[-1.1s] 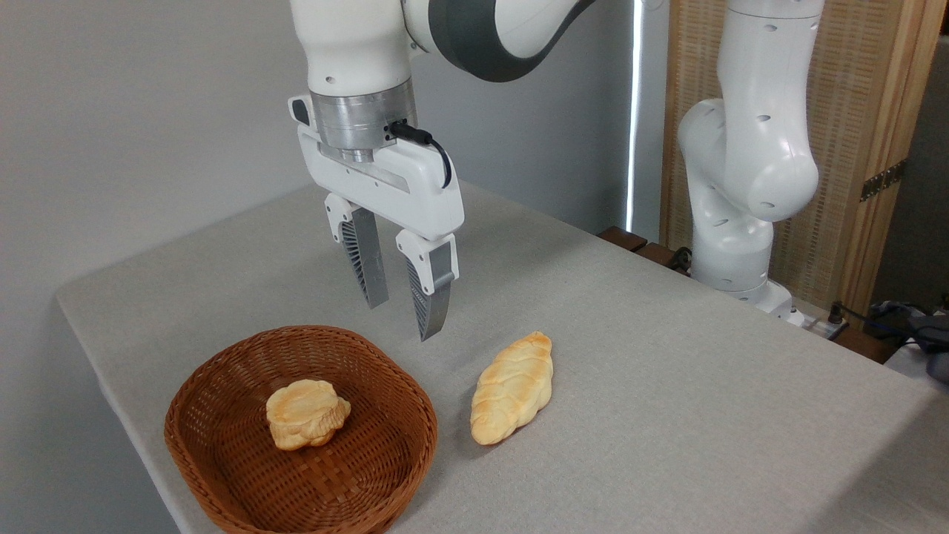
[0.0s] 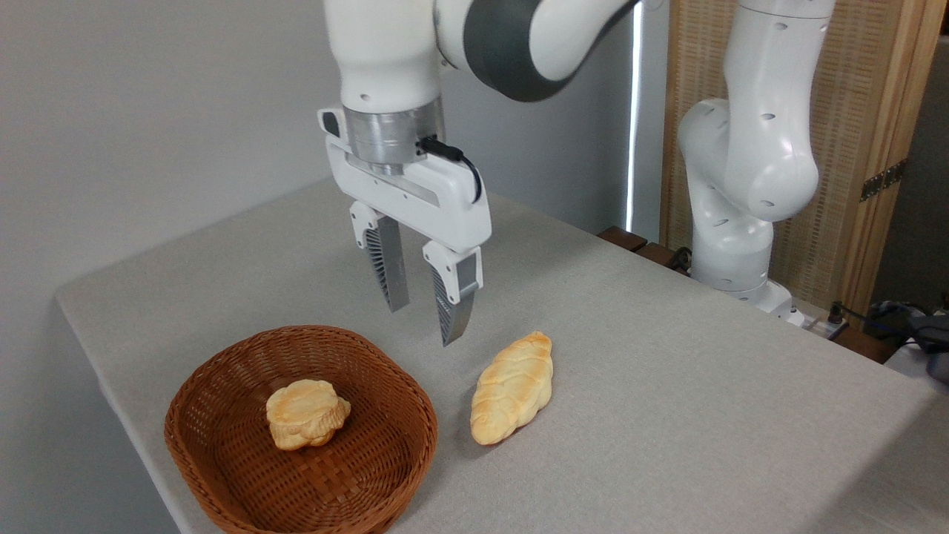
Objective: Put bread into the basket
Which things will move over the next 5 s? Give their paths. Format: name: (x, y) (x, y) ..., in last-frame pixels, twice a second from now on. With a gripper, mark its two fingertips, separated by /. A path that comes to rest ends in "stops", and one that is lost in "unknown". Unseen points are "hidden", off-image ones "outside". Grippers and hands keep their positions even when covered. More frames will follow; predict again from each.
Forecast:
long braided bread loaf: (513, 389) (513, 389) (513, 389) (509, 388) (504, 388) (502, 389) (509, 383) (481, 358) (377, 344) (307, 389) (307, 459)
robot gripper: (397, 310)/(449, 343) (457, 353)/(513, 387) (479, 369)/(540, 403) (478, 378)/(538, 410) (476, 383)/(534, 414) (477, 384)/(527, 412) (488, 376)/(527, 400) (461, 351)/(499, 372) (360, 338)/(397, 362) (287, 365)/(328, 397) (278, 395)/(328, 436)

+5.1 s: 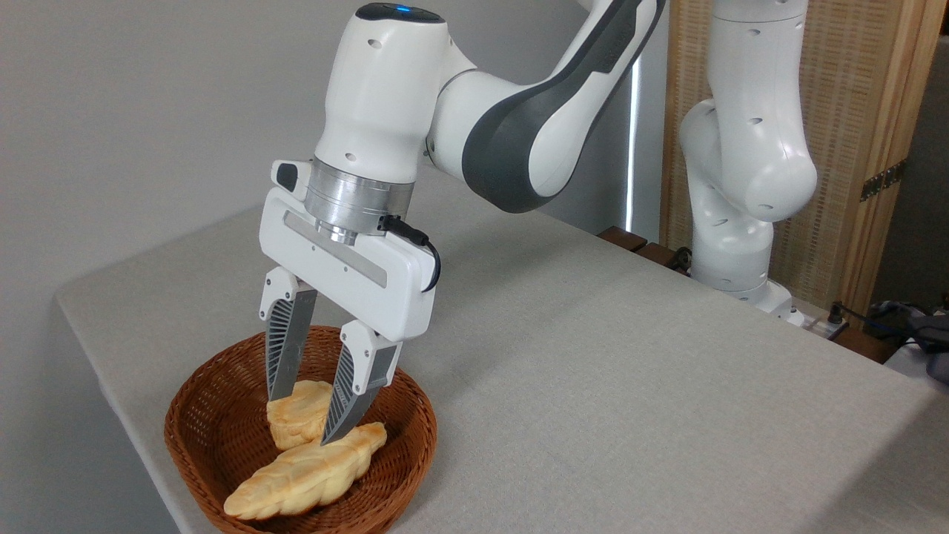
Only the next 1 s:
robot gripper: (276, 400)/(328, 444) (311, 357)/(367, 397) (346, 313)/(407, 350)

